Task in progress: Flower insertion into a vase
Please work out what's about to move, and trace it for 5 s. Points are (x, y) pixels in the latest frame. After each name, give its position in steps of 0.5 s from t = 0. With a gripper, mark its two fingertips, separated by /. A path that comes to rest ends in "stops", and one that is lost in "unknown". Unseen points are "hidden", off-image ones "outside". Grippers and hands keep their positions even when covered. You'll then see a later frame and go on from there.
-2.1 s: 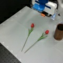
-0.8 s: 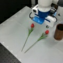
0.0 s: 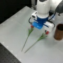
gripper: (38, 27)/(45, 31) (38, 29)/(45, 34) (37, 32)/(44, 36) (37, 33)/(43, 37) (36, 35)/(43, 39) (36, 36)/(42, 41) (35, 37)/(42, 42) (35, 38)/(41, 43) (35, 39)/(41, 43) (36, 40)/(40, 42) (38, 41)/(38, 41)

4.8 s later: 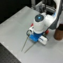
red tulip with green stem: (38, 41) (38, 40) (39, 36) (40, 31) (41, 25) (46, 18) (52, 14) (56, 11) hidden hidden hidden
gripper: (37, 40)/(38, 41) (38, 40)/(39, 40) (39, 36)/(39, 36) (39, 31)/(39, 32) (41, 26)/(41, 26) (45, 17)/(45, 17) (51, 13)/(52, 13) (60, 10)/(61, 10) outside outside outside

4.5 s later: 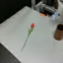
red tulip with green stem: hidden hidden hidden hidden hidden hidden hidden hidden (62, 26) (62, 26) (62, 24)

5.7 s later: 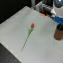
gripper: outside outside (61, 22)/outside (58, 20)/outside (56, 19)/outside (54, 18)/(62, 23) (51, 16)/(60, 21) (48, 16)/(57, 20) (44, 16)/(52, 20) (40, 18)/(48, 22) (36, 20)/(44, 23)

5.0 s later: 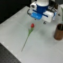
gripper: (36, 20)/(44, 23) (34, 22)/(41, 26) (27, 25)/(34, 30) (25, 27)/(31, 31) (26, 29)/(33, 33) (27, 31)/(33, 35) (26, 33)/(32, 37) (26, 34)/(32, 38) (26, 35)/(31, 39) (26, 35)/(31, 39) (28, 36)/(32, 39)

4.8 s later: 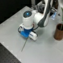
red tulip with green stem: (28, 36) (30, 37) stops
gripper: (27, 36)/(31, 39) (29, 37)/(31, 38) (30, 38)/(30, 38) stops

